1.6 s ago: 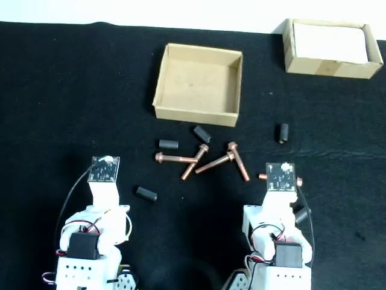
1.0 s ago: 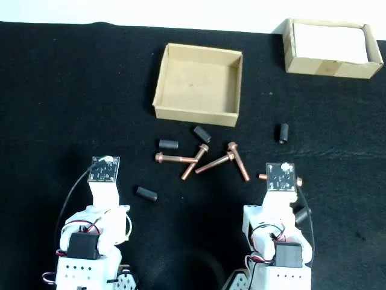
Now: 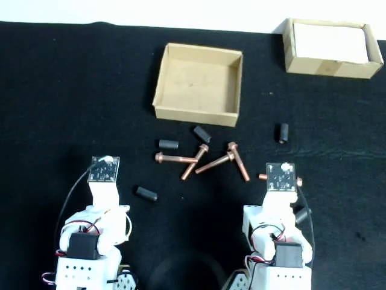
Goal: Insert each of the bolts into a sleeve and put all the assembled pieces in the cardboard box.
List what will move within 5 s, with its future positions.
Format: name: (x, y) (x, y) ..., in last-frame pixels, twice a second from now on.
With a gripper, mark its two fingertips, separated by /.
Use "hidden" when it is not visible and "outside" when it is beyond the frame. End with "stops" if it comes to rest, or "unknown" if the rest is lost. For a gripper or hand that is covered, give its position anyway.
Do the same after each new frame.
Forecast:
left gripper: (111, 202)/(117, 202) (111, 202)/(117, 202) (111, 202)/(117, 202) (105, 189)/(114, 189) (99, 176)/(111, 176) (106, 175)/(119, 174) (121, 182)/(133, 180) (126, 187)/(140, 184) (129, 191)/(145, 188) (132, 195)/(151, 192) (134, 197)/(160, 195)
right gripper: (274, 205)/(268, 205) (274, 205)/(268, 205) (274, 205)/(268, 205) (274, 205)/(268, 205) (274, 205)/(268, 205) (273, 205)/(266, 205) (270, 205)/(263, 205) (281, 202)/(271, 199) (294, 197)/(282, 192) (306, 197)/(291, 189) (311, 216)/(294, 204)

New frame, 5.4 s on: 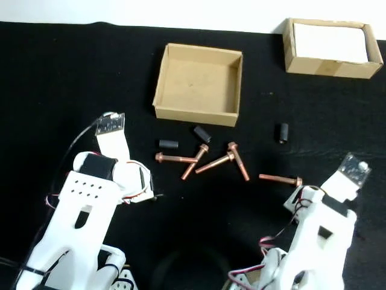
left gripper: (134, 198)/(162, 195) (134, 198)/(163, 195) (131, 196)/(161, 195) (169, 186)/(186, 194) (206, 175)/(211, 193) (241, 166)/(237, 192) (266, 163)/(263, 191) (269, 167)/(267, 188) (272, 171)/(270, 186) (276, 175)/(274, 183) (269, 163)/(269, 172)
right gripper: (311, 221)/(293, 208) (309, 221)/(301, 211) (340, 200)/(332, 190) outside outside outside outside outside outside outside (378, 231)/(371, 222)

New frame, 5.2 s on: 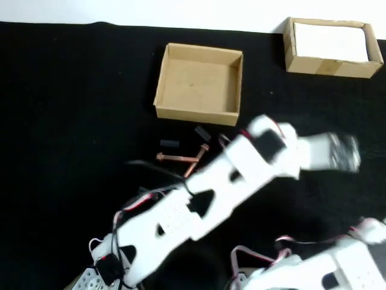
copper bolt: hidden hidden (173, 112) (186, 108) (210, 108) (238, 108) (239, 113) (235, 121) (235, 140) (251, 127) (256, 83)
black sleeve: hidden (315, 172) (261, 147) (245, 148) (232, 149) (232, 149) hidden hidden (234, 148) (250, 129) (256, 83)
left gripper: (267, 159)/(267, 167) (203, 103)/(210, 108) (168, 108)/(176, 113) (181, 104)/(190, 109) (204, 103)/(214, 109) (233, 102)/(243, 107) (234, 108)/(243, 113) (230, 117)/(239, 121) (216, 136)/(233, 144) (180, 145)/(199, 154) (123, 151)/(131, 153)
right gripper: (378, 231)/(371, 222) (321, 173)/(310, 170) (267, 146)/(254, 148) (251, 147)/(238, 149) (239, 148)/(225, 150) (238, 148)/(225, 150) (238, 148)/(225, 150) (238, 148)/(224, 150) (241, 149)/(227, 151) (257, 128)/(243, 130) (263, 83)/(250, 83)

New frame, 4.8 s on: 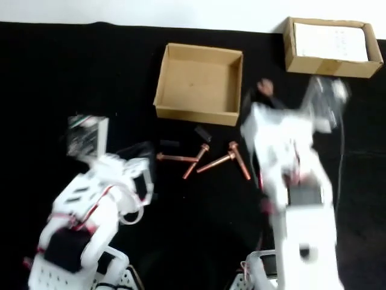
copper bolt: (264, 97) (252, 76) hidden hidden (204, 94) (197, 103) (192, 109) stops
black sleeve: (264, 98) (252, 76) hidden hidden (201, 92) (198, 103) (195, 110) stops
left gripper: (144, 145)/(151, 149) (108, 155)/(116, 157) (97, 160)/(104, 161) (92, 162)/(100, 163) (92, 162)/(100, 163) (95, 170)/(102, 169) (99, 180)/(106, 177) (98, 183)/(105, 180) stops
right gripper: (271, 97)/(257, 98) (248, 79)/(237, 81) (221, 86)/(216, 94) (206, 87)/(202, 99) (252, 86)/(240, 91) (295, 104)/(278, 102) (300, 125)/(282, 121) (295, 133)/(278, 129) (291, 130)/(274, 127) (289, 130)/(273, 128) (289, 134)/(274, 132)

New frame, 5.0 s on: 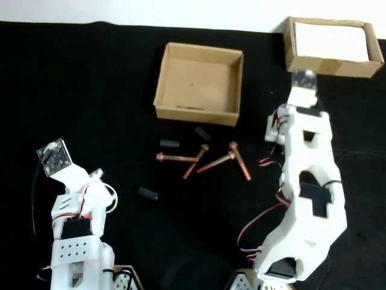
left gripper: (96, 182)/(104, 179) (96, 182)/(104, 179) (96, 182)/(104, 179) (106, 184)/(113, 181) (147, 184)/(156, 184) (209, 171)/(220, 172) (234, 163)/(250, 163) (230, 152)/(250, 154) (227, 150)/(246, 151) (230, 149)/(247, 150) (235, 149)/(252, 150)
right gripper: (289, 134)/(274, 132) (296, 132)/(286, 131) (312, 128)/(302, 126) (329, 166)/(317, 162) (332, 203)/(320, 197) (346, 221)/(337, 213) (344, 222)/(334, 214) (342, 223)/(332, 215) (340, 222)/(330, 214) stops

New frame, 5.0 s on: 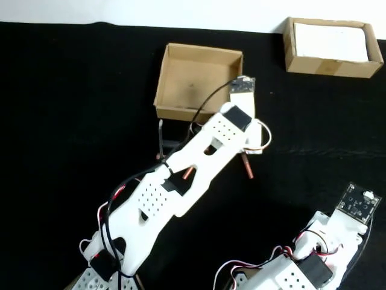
copper bolt: (245, 159) (241, 159) (242, 159) (237, 161) (221, 164) (201, 150) (181, 135) (160, 121) (187, 118) (213, 115) (234, 113)
copper bolt: hidden (214, 161) (214, 161) (209, 161) hidden hidden hidden (198, 162) hidden hidden hidden
left gripper: (235, 149)/(252, 150) (226, 149)/(242, 149) (225, 149)/(241, 149) (221, 149)/(235, 149) (216, 158)/(226, 158) (196, 143)/(206, 143) (177, 128)/(186, 129) (157, 114)/(166, 115) (182, 112)/(193, 115) (208, 111)/(219, 114) (229, 109)/(239, 114)
right gripper: (338, 221)/(327, 214) (338, 221)/(327, 214) (335, 219)/(324, 213) (326, 217)/(315, 212) (344, 199)/(333, 193) (319, 179)/(306, 175) (293, 158)/(280, 157) (267, 138)/(253, 138) (258, 137)/(244, 138) (249, 136)/(235, 138) (241, 135)/(228, 138)

